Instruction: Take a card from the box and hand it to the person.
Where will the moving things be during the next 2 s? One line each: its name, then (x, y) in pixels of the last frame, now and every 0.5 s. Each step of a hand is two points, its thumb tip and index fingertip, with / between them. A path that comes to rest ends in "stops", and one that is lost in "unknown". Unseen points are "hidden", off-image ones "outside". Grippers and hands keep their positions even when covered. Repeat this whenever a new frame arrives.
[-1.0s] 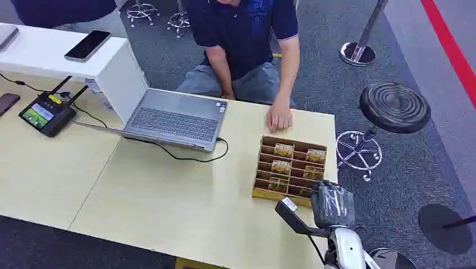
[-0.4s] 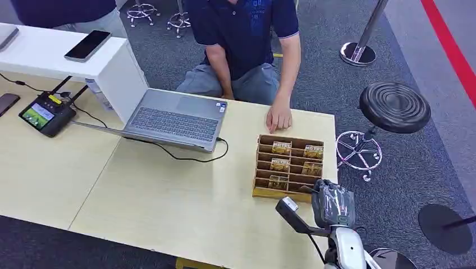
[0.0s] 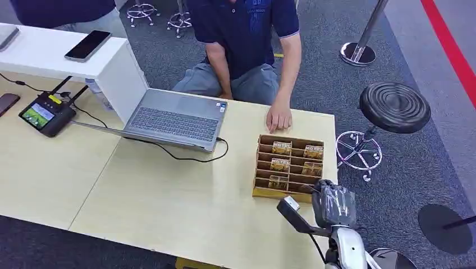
yellow printed card: (311, 189) (329, 161) (327, 132) (310, 132) (267, 122)
right robot hand: (315, 192)/(318, 184) (335, 168)/(340, 161) (339, 143)/(344, 136) (322, 148)/(331, 134) (309, 156)/(338, 130)
human hand on the right: (268, 124)/(271, 132) (280, 107)/(282, 112) (332, 129)/(329, 146) (314, 126)/(305, 145) (266, 111)/(270, 128)

